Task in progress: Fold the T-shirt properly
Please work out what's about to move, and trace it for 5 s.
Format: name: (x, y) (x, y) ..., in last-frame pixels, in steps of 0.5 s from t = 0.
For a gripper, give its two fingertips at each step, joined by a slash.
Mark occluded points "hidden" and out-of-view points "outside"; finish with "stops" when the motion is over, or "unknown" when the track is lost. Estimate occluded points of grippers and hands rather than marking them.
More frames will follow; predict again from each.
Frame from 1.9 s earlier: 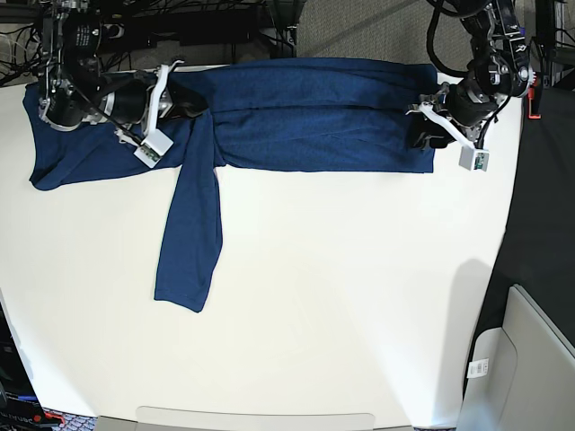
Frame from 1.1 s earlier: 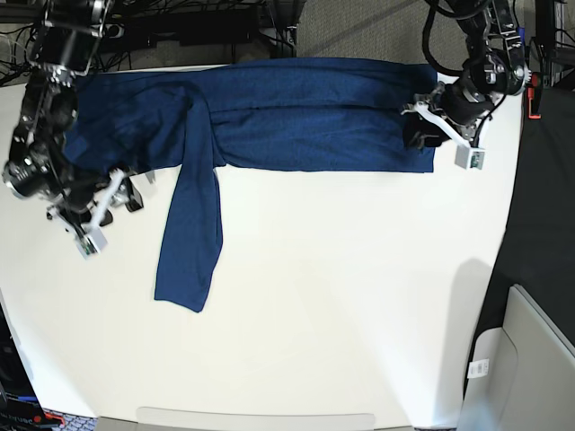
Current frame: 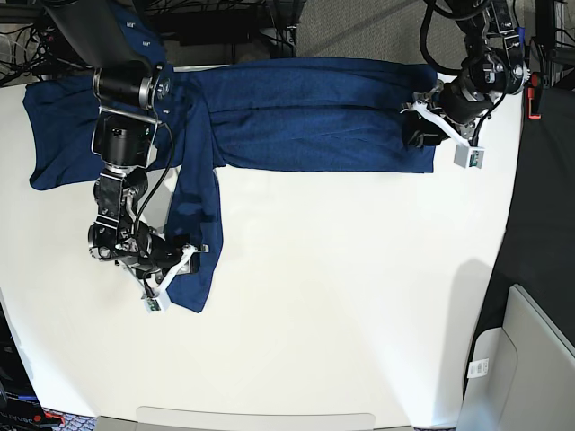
navy blue long-sleeved T-shirt: (228, 138) (231, 132) (234, 123) (234, 121) (233, 120) (232, 120) (232, 119) (232, 119) (231, 119) (229, 119) (233, 126)
robot's left gripper: (422, 141)/(406, 140) (424, 142)/(407, 141) (425, 142)/(408, 141) (426, 141)/(409, 141) (448, 143)/(431, 144) (448, 143)/(432, 144) (454, 121)/(434, 122) (443, 124)/(424, 126) (416, 126)/(402, 130) (386, 123)/(382, 123) (409, 160)/(407, 160)
robot's right gripper: (199, 254)/(180, 258) (222, 227)/(220, 227) (285, 179)/(284, 180) (376, 161)/(376, 162) (390, 123)/(390, 124) (394, 113)/(387, 137) (254, 219)/(240, 233) (178, 175)/(163, 189) (160, 165)/(145, 178) (158, 160)/(143, 173) (158, 156)/(142, 169)

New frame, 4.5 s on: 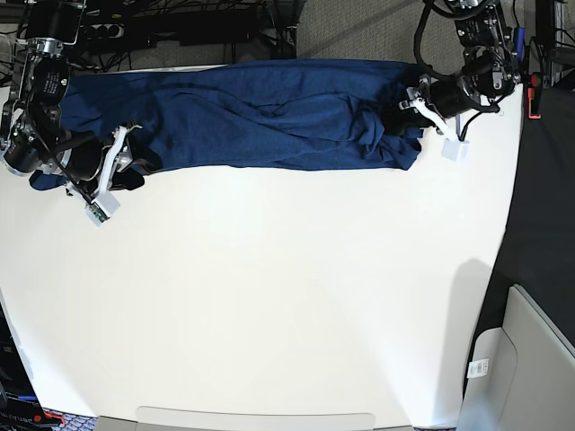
navy blue long-sleeved T-shirt: (229, 119) (233, 126) (235, 142) (210, 138) (199, 136) stops
robot's left gripper: (386, 123)/(382, 123) (409, 160)/(407, 160) (385, 179)/(383, 179) (283, 176)/(280, 175) (245, 172)/(243, 171) (248, 179)/(235, 174) (313, 181)/(300, 176) (349, 154)/(335, 151) (333, 147)/(320, 145) (346, 155)/(334, 155) (343, 151)/(329, 150)
robot's right gripper: (158, 160)/(143, 173) (158, 156)/(142, 169) (132, 162)/(116, 173) (124, 156)/(108, 167) (111, 153)/(94, 162) (110, 155)/(93, 164) (107, 152)/(90, 161) (56, 135)/(39, 144) (48, 123)/(30, 132) stops

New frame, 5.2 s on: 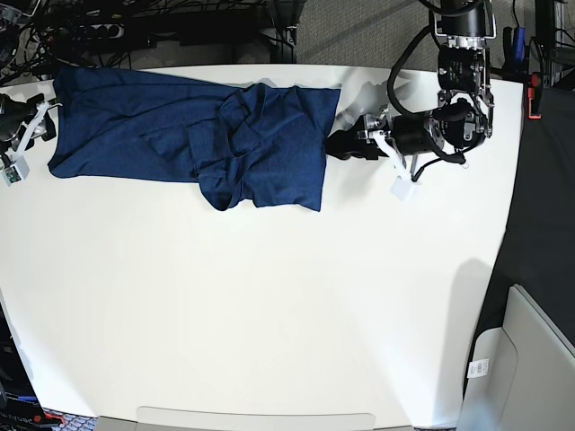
navy blue long-sleeved T-shirt: (198, 137) (197, 136) (205, 138) (214, 140) (218, 142) (223, 142) (232, 145) (253, 152) (279, 159) (283, 157) (284, 158)
robot's left gripper: (345, 149)/(331, 148) (326, 138)/(311, 134) (328, 146)/(327, 145) (343, 149)/(342, 149) (343, 148)/(341, 148) (343, 148)/(341, 147) (342, 148)/(341, 147) (336, 150)/(334, 150) (336, 150)/(334, 150) (335, 145)/(333, 145) (335, 145)/(334, 145)
robot's right gripper: (52, 127)/(34, 135) (52, 127)/(34, 135) (54, 124)/(36, 132) (79, 109)/(55, 121) (98, 110)/(69, 120) (137, 126)/(123, 130) (144, 131)/(142, 132) (191, 166)/(189, 168) (303, 178)/(301, 179) (312, 180)/(309, 183) (286, 178)/(272, 191)

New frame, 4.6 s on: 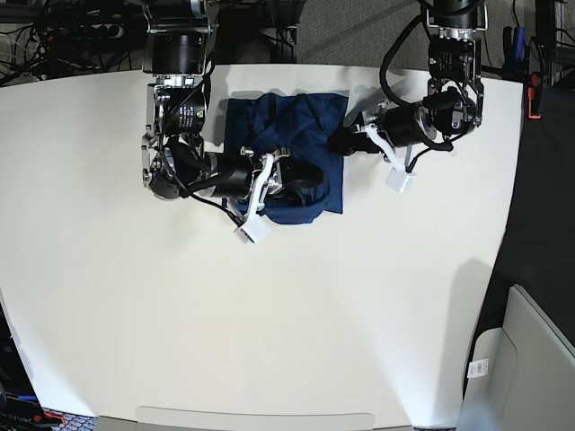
navy blue long-sleeved T-shirt: (284, 157) (284, 158) (284, 158) (284, 158) (286, 158) (290, 162) (304, 168) (296, 168) (302, 168) stops
robot's left gripper: (335, 145)/(333, 145) (336, 145)/(334, 145) (335, 146)/(334, 146) (335, 145)/(334, 145) (336, 146)/(334, 146) (346, 161)/(344, 161) (360, 167)/(359, 167) (352, 153)/(344, 154) (411, 152)/(403, 154) (385, 155)/(375, 154) (340, 160)/(330, 158)
robot's right gripper: (318, 172)/(307, 180) (256, 158)/(242, 171) (250, 144)/(236, 160) (290, 150)/(287, 156) (332, 99)/(331, 106) (340, 145)/(336, 157) (262, 209)/(254, 218) (331, 162)/(325, 174) (373, 126)/(369, 138) (316, 210)/(309, 220) (291, 197)/(283, 207)

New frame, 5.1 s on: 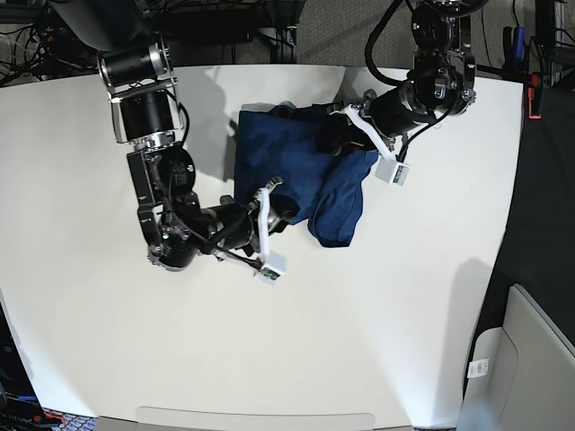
navy blue long-sleeved T-shirt: (301, 168) (301, 168) (305, 171) (312, 175) (314, 175) (311, 172) (300, 166) (288, 161) (287, 155) (287, 155) (292, 157)
robot's left gripper: (332, 150)/(322, 148) (317, 120)/(313, 118) (316, 115)/(312, 113) (306, 109)/(302, 107) (315, 109)/(311, 107) (321, 107)/(317, 105) (348, 139)/(344, 138) (348, 177)/(345, 176) (385, 178)/(382, 178) (404, 168)/(400, 168) (424, 173)/(421, 173)
robot's right gripper: (290, 201)/(282, 211) (324, 213)/(315, 225) (324, 200)/(315, 209) (350, 222)/(341, 229) (382, 225)/(374, 237) (301, 216)/(294, 228) (265, 182)/(258, 194) (257, 137)/(251, 150) (238, 155)/(230, 165) (290, 126)/(284, 139) (330, 124)/(324, 135)

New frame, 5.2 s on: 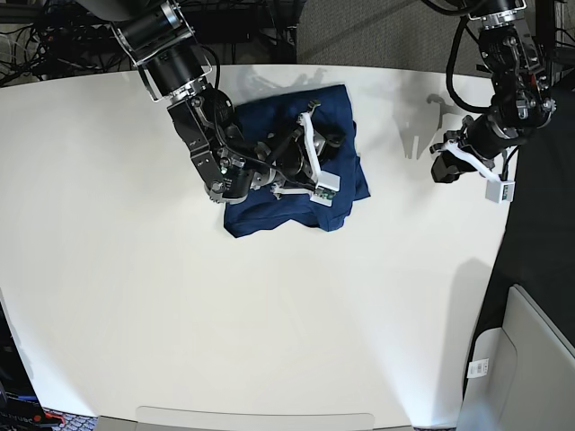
navy blue long-sleeved T-shirt: (291, 162) (216, 205) (154, 209) (156, 209) (163, 221) (165, 229) stops
robot's left gripper: (439, 175)/(435, 176) (446, 173)/(442, 174) (444, 174)/(441, 175) (436, 176)/(433, 176) (433, 171)/(429, 172) (434, 171)/(430, 171) (418, 101)/(414, 100) (447, 32)/(446, 32) outside (391, 8)/(390, 8) outside
robot's right gripper: (328, 131)/(322, 142) (262, 184)/(253, 194) (204, 190)/(195, 201) (134, 141)/(127, 149) (126, 163)/(119, 169) (140, 146)/(132, 153) (119, 82)/(111, 88) (98, 2)/(94, 5) outside outside (222, 16)/(218, 17)

